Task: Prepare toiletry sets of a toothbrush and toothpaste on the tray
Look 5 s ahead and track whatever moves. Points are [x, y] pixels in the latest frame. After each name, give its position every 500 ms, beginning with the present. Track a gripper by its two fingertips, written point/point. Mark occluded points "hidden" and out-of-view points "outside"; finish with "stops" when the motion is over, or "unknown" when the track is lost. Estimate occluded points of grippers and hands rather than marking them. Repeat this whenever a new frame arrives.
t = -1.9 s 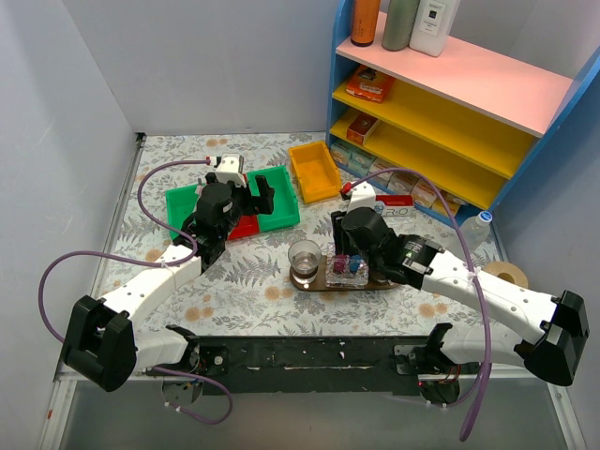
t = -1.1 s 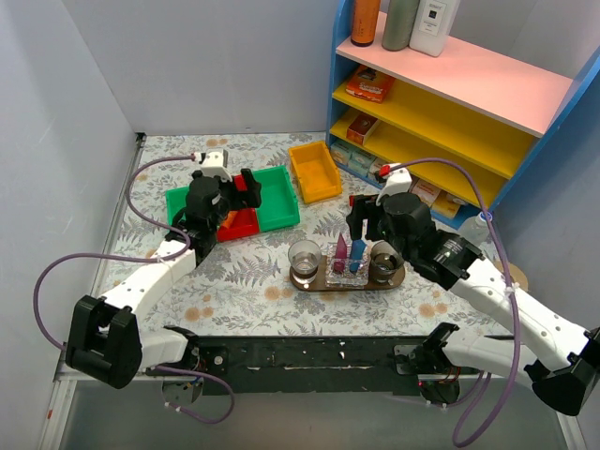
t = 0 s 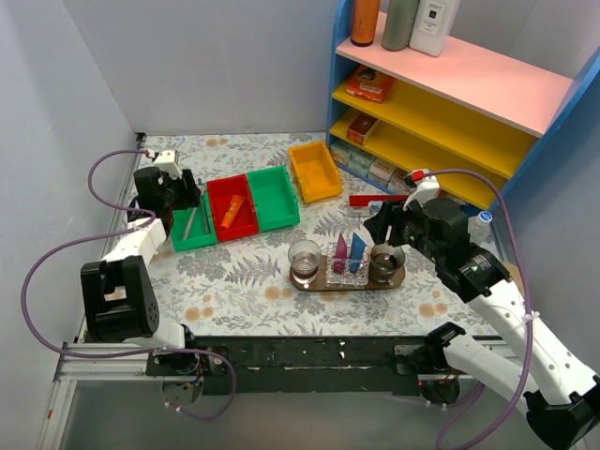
pink toothbrush: [194, 212] [194, 212] [194, 212] [195, 212] [207, 208] [226, 201] [246, 194] [271, 208] [298, 228] [303, 237] [304, 237]
robot's left gripper: [184, 192]/[199, 191] [185, 201]/[198, 200] [188, 207]/[199, 206] [195, 208]/[199, 208] [198, 205]/[200, 205] [188, 188]/[191, 188] [234, 173]/[237, 174] [299, 212]/[300, 214] [311, 224]/[312, 226] [316, 233]/[316, 235] [316, 232]/[317, 234]
robot's right gripper: [366, 221]/[385, 217] [367, 221]/[385, 217] [367, 221]/[384, 217] [366, 222]/[384, 218] [366, 222]/[384, 218] [365, 222]/[384, 219] [352, 214]/[373, 205] [323, 210]/[338, 198] [310, 211]/[322, 198] [307, 210]/[313, 201] [307, 217]/[310, 213]

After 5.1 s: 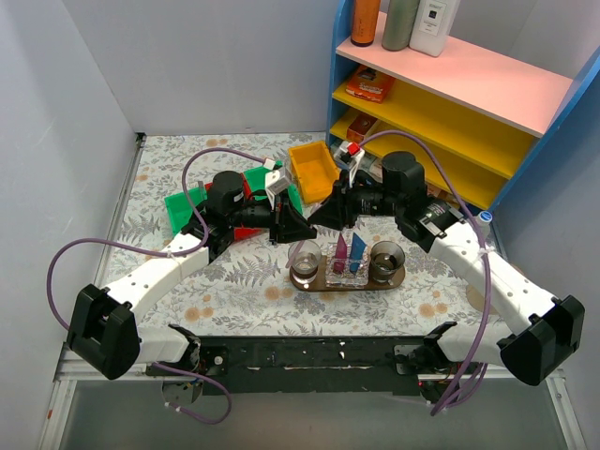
pink toothbrush: [304, 237] [305, 236] [308, 232] [341, 228] [362, 234] [371, 247] [368, 255] [365, 257] stops
robot's left gripper: [317, 232]/[317, 234] [317, 232]/[317, 235] [315, 222]/[318, 238] [288, 192]/[308, 215] [257, 181]/[288, 193] stops
robot's right gripper: [308, 217]/[311, 212] [309, 212]/[312, 208] [312, 209]/[314, 206] [350, 203]/[353, 200] [372, 214]/[376, 211] [377, 225]/[380, 222] [373, 235]/[376, 233] [371, 240]/[374, 237] [367, 242]/[371, 239] [365, 242]/[368, 240] [364, 246]/[367, 243]

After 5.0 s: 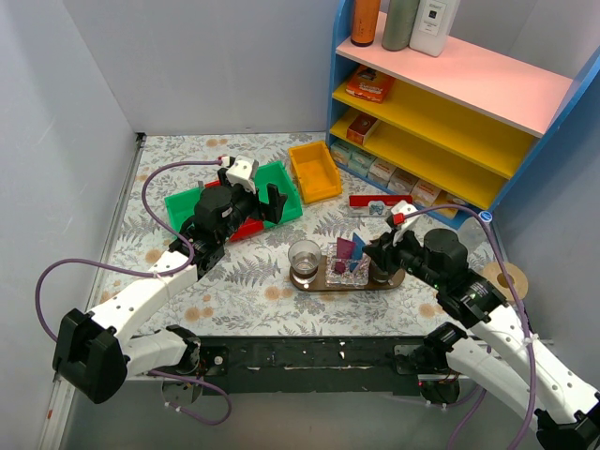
pink toothbrush: [361, 259] [360, 259] [360, 260] [360, 260] [360, 264] [359, 272] stops
robot's left gripper: [254, 184]/[286, 195] [255, 185]/[287, 196] [255, 185]/[287, 196] [255, 185]/[287, 196] [255, 185]/[287, 196] [255, 185]/[287, 196] [255, 185]/[287, 196] [236, 180]/[269, 184] [189, 187]/[212, 177] [188, 197]/[201, 189] [191, 195]/[201, 189]
robot's right gripper: [364, 246]/[367, 243] [362, 246]/[365, 243] [361, 246]/[365, 243] [363, 245]/[366, 242] [361, 247]/[367, 242] [360, 248]/[370, 240] [359, 249]/[374, 238] [362, 234]/[389, 222] [370, 225]/[393, 217] [367, 226]/[386, 220] [366, 228]/[384, 221]

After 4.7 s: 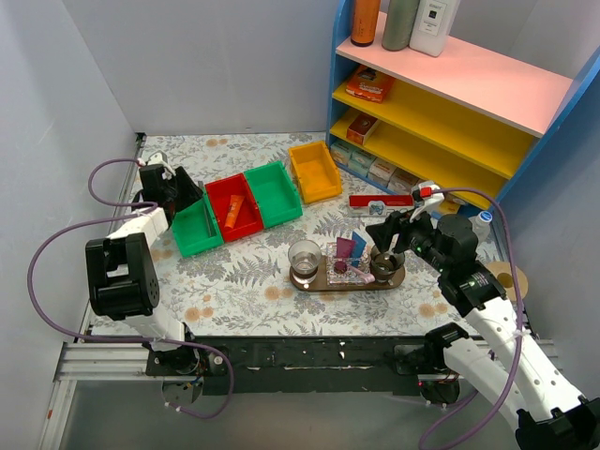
grey toothbrush: [206, 208] [206, 208] [206, 208] [204, 207] [203, 206] [195, 198] [201, 192] [230, 195] [256, 203] [270, 212] [285, 222]
robot's left gripper: [189, 198]/[201, 191] [191, 195]/[201, 189] [198, 192]/[202, 189] [200, 189]/[202, 188] [194, 187]/[196, 187] [185, 178]/[187, 177] [187, 169]/[189, 169] [234, 174]/[236, 175] [271, 184]/[273, 185] [295, 201]/[296, 202] [300, 204]/[301, 206]
robot's right gripper: [367, 226]/[385, 219] [365, 228]/[383, 222] [364, 229]/[380, 223] [363, 230]/[379, 224] [363, 231]/[379, 225] [364, 231]/[380, 225] [364, 222]/[380, 216] [348, 220]/[361, 213] [306, 209]/[319, 200] [296, 200]/[309, 193] [295, 195]/[303, 191]

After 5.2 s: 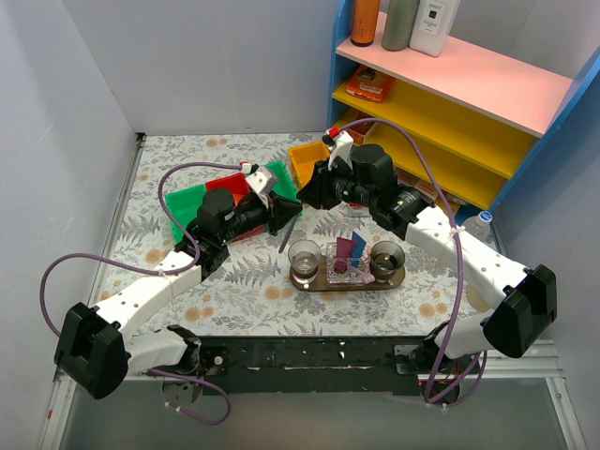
grey toothbrush: [292, 226] [292, 226] [293, 225] [305, 209] [343, 197] [354, 212] [338, 246] [335, 253] hidden hidden hidden
robot's left gripper: [301, 205]/[303, 207] [301, 204]/[302, 206] [300, 205]/[301, 207] [282, 192]/[307, 213] [259, 181]/[290, 195] [248, 187]/[278, 192] stops
robot's right gripper: [297, 194]/[301, 192] [296, 195]/[300, 193] [297, 197]/[298, 196] [305, 186]/[307, 186] [345, 180]/[348, 178] [348, 198]/[350, 196] [326, 233]/[328, 231] [323, 238]/[325, 236] [322, 242]/[323, 239] [325, 248]/[327, 246] [328, 247]/[330, 245]

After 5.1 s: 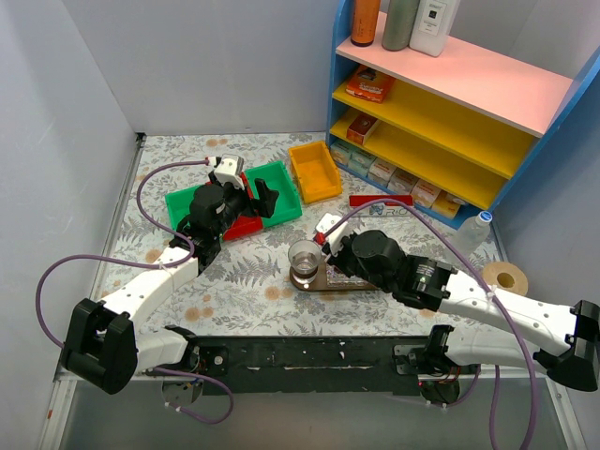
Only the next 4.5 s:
robot's left gripper: [247, 185]/[277, 191] [247, 185]/[277, 191] [247, 185]/[277, 191] [247, 185]/[277, 191] [247, 185]/[277, 191] [247, 185]/[277, 191] [244, 186]/[274, 190] [218, 180]/[248, 177] [189, 170]/[222, 163] [182, 161]/[217, 155]
robot's right gripper: [328, 247]/[329, 245] [327, 248]/[329, 246] [327, 249]/[330, 244] [325, 251]/[332, 242] [324, 254]/[334, 239] [324, 255]/[336, 238] [332, 238]/[351, 219] [374, 205]/[397, 196] [407, 198]/[433, 194] [415, 195]/[444, 190]

